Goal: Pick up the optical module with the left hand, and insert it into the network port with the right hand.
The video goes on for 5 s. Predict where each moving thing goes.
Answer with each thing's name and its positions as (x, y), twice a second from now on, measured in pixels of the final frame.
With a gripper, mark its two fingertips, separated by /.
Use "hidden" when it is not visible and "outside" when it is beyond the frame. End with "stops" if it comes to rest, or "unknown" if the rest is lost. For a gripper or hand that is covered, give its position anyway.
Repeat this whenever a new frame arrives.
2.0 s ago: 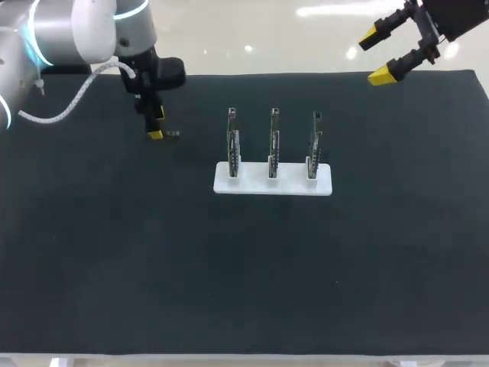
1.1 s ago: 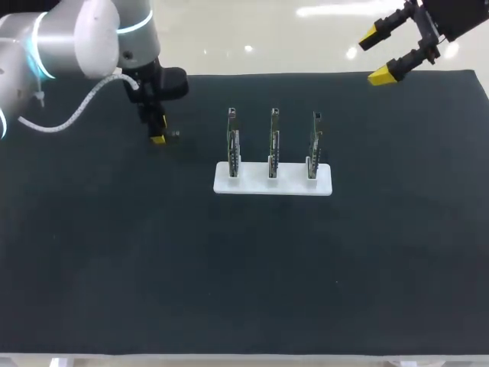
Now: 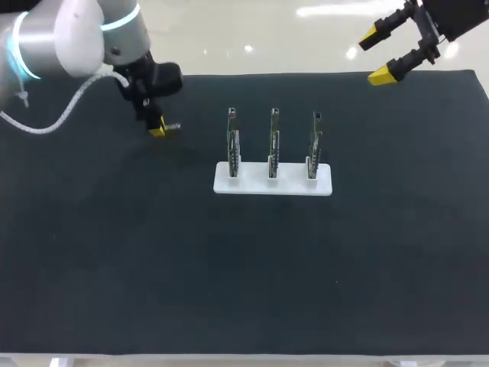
small metal optical module: (167, 128) (166, 96) (163, 78) (163, 76) (174, 69) (203, 63) (231, 71) (246, 82) (250, 80) stops
robot's left gripper: (161, 125)/(159, 136) (160, 96)/(156, 107) (159, 79)/(153, 91) (157, 80)/(152, 92) (171, 72)/(165, 84) (209, 64)/(204, 77) (237, 78)/(232, 92) (248, 85)/(245, 99) (253, 84)/(252, 98) stops

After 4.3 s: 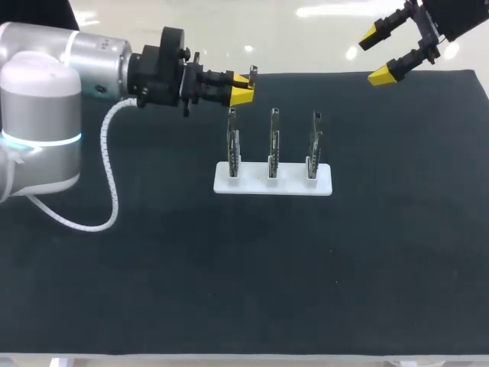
robot's left gripper: (253, 84)/(252, 98) (253, 84)/(252, 98) (253, 84)/(252, 98) (253, 84)/(252, 98) (253, 84)/(252, 98) (253, 84)/(252, 98) (253, 84)/(252, 98) (253, 84)/(252, 98) (253, 76)/(252, 106) (236, 83)/(233, 117) (185, 83)/(175, 116)
robot's right gripper: (371, 80)/(362, 48) (371, 80)/(362, 48) (340, 66)/(334, 36) (288, 68)/(287, 37) (257, 74)/(261, 43) (250, 84)/(253, 56) (251, 80)/(252, 63) (248, 76)/(249, 66) (249, 72)/(250, 66) (252, 69)/(253, 64) (254, 64)/(254, 59)

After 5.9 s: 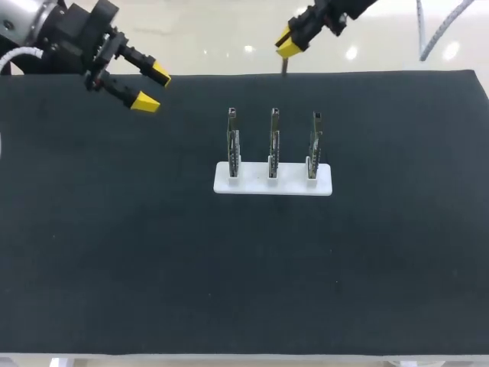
small metal optical module: (286, 63) (305, 75) (308, 88) (313, 96) (317, 101) (318, 103) (318, 103) (319, 103) (320, 103) (318, 104) (316, 106)
robot's right gripper: (282, 54)/(281, 49) (304, 66)/(303, 62) (304, 80)/(303, 75) (309, 86)/(309, 82) (315, 91)/(315, 87) (315, 93)/(315, 89) (315, 93)/(315, 89) (317, 93)/(317, 89) (319, 93)/(318, 89) (315, 96)/(314, 91) (312, 98)/(312, 94)

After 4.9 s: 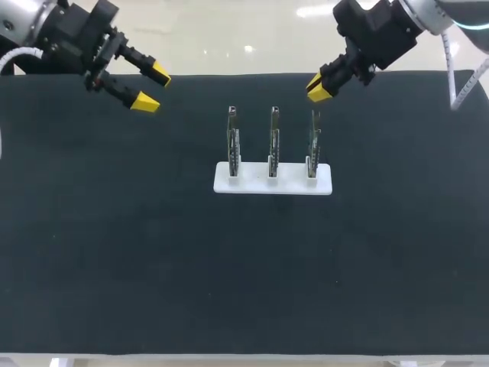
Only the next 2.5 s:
small metal optical module: (316, 105) (316, 110) (317, 114) (317, 117) (317, 121) (316, 123)
robot's right gripper: (312, 97)/(312, 93) (312, 101)/(311, 97) (313, 109)/(311, 88) (315, 101)/(315, 95) (315, 105)/(315, 104) (316, 108)/(316, 108)

